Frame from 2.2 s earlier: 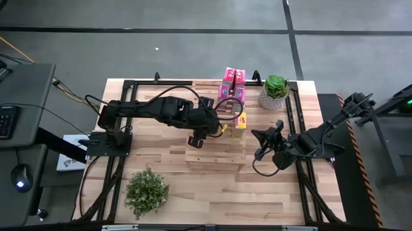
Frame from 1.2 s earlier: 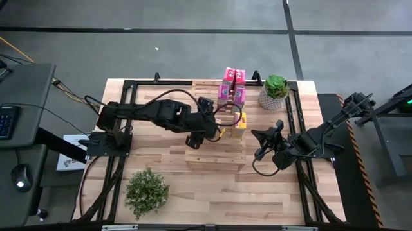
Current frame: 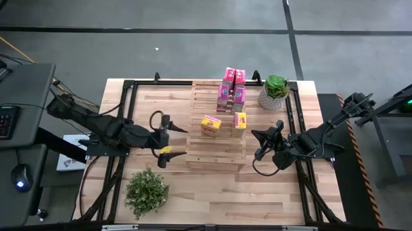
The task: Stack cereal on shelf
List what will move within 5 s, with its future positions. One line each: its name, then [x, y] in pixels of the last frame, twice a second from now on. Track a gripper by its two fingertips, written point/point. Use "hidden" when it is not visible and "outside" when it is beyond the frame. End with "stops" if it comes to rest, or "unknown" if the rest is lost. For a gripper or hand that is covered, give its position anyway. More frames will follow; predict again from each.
robot's left gripper: [188, 132]/[187, 152] [189, 126]/[191, 145] [202, 138]/[200, 155] [206, 138]/[206, 139] [206, 127]/[206, 127] [206, 122]/[206, 122] [215, 126]/[215, 126] [207, 125]/[207, 125] [208, 131]/[208, 131] [210, 137]/[210, 137] [212, 138]/[212, 138]

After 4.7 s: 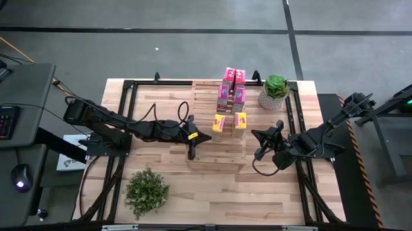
robot's left gripper: [211, 138]/[211, 138] [213, 138]/[213, 138] [195, 134]/[195, 134] [164, 142]/[164, 142] [167, 135]/[167, 135] [167, 131]/[167, 131] [159, 132]/[159, 132] [163, 133]/[163, 133] stops
robot's right gripper: [251, 131]/[251, 131] [251, 131]/[251, 131] [251, 131]/[251, 131] [251, 131]/[251, 131] [251, 131]/[251, 131] [251, 131]/[251, 131] [251, 131]/[251, 131] [250, 134]/[250, 134] [251, 130]/[251, 130] [265, 119]/[265, 119] [250, 132]/[250, 132]

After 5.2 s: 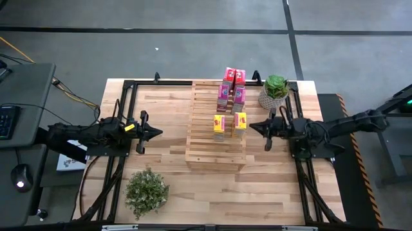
robot's right gripper: [249, 126]/[249, 126] [257, 127]/[257, 127] stops

